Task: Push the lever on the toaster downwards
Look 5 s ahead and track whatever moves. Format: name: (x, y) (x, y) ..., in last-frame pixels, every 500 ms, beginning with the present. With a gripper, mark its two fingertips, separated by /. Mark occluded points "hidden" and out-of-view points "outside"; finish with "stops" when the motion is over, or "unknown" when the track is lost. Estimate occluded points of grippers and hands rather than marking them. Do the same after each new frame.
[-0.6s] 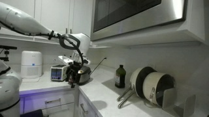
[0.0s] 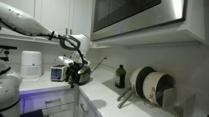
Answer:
gripper: (73, 88)/(67, 82) (67, 87)/(59, 83) (61, 84)/(52, 82) (58, 81)/(49, 79) (58, 78)/(49, 77) (60, 73)/(51, 73) (61, 71)/(52, 72) (61, 70)/(52, 70) (59, 68)/(54, 68) (56, 68)/(56, 68) (56, 69)/(56, 69)

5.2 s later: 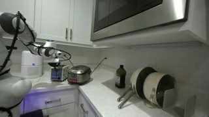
black toaster lever: (56, 70) (56, 70) (56, 71) (56, 73) (56, 74) (56, 75) (56, 75) (56, 75) (56, 74) (56, 72) (56, 71)
gripper: (56, 69)/(56, 69) (56, 70)/(56, 70) (57, 70)/(56, 70) (56, 72)/(56, 72) (56, 75)/(56, 75) (56, 75)/(56, 75) (56, 76)/(56, 76) (56, 75)/(56, 75) (56, 75)/(56, 75) (57, 72)/(57, 72) (58, 71)/(55, 70)

